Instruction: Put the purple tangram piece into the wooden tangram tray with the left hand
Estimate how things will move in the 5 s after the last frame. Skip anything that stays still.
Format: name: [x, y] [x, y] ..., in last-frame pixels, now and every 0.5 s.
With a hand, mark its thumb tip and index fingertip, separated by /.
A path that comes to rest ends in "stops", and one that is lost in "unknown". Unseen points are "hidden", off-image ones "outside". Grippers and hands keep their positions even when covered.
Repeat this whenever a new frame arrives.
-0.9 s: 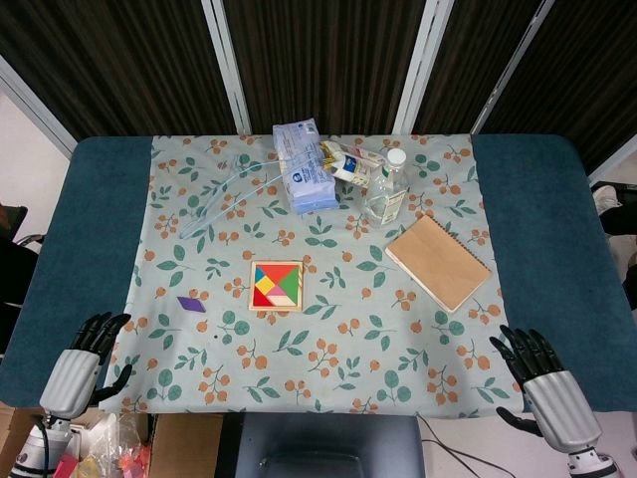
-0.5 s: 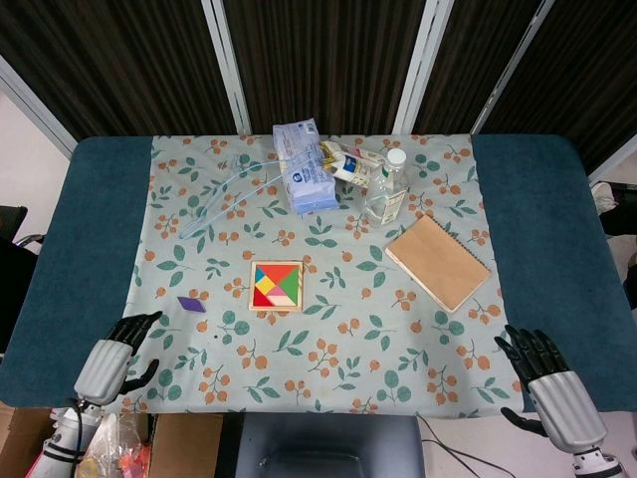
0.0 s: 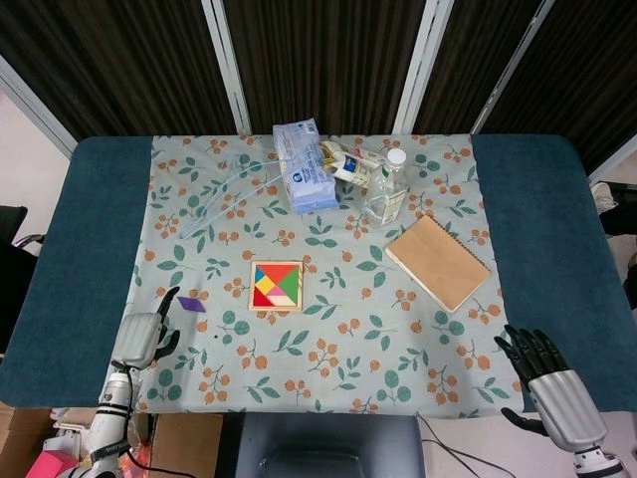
purple tangram piece: [191, 304] [191, 304] [191, 304] [191, 304] [191, 301] [223, 289] [268, 294] [273, 293] [280, 297] stops
left robot hand: [177, 331]/[178, 288] [187, 318]/[190, 300] [189, 313]/[192, 292] [190, 312]/[192, 298] [190, 307]/[191, 295] [223, 296]/[222, 283] [268, 301]/[267, 287] [272, 300]/[271, 286] [280, 303]/[279, 290] [281, 304]/[280, 291] [283, 307]/[283, 288]
right robot hand: [501, 408]/[495, 337] [504, 408]/[498, 336] [504, 409]/[498, 337] [508, 406]/[504, 334] [508, 406]/[505, 334] [504, 407]/[500, 335] [506, 407]/[502, 334] [506, 407]/[501, 333] [508, 407]/[503, 333] stops

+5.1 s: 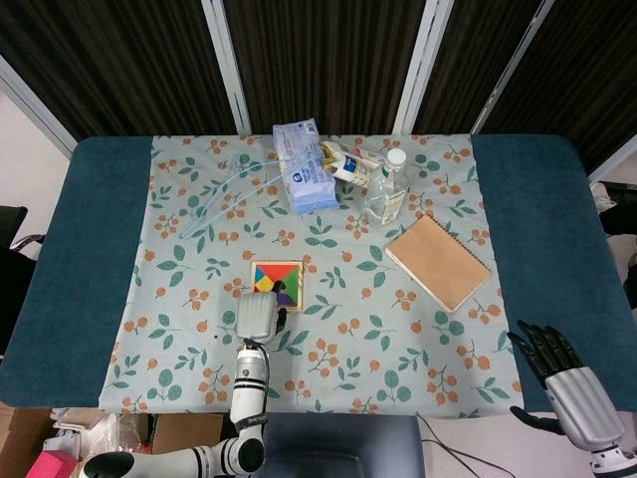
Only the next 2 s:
left robot hand: [284, 308]/[284, 288] [278, 310]/[277, 294] [279, 312]/[279, 294] [254, 317]/[255, 277] [216, 325]/[220, 279]

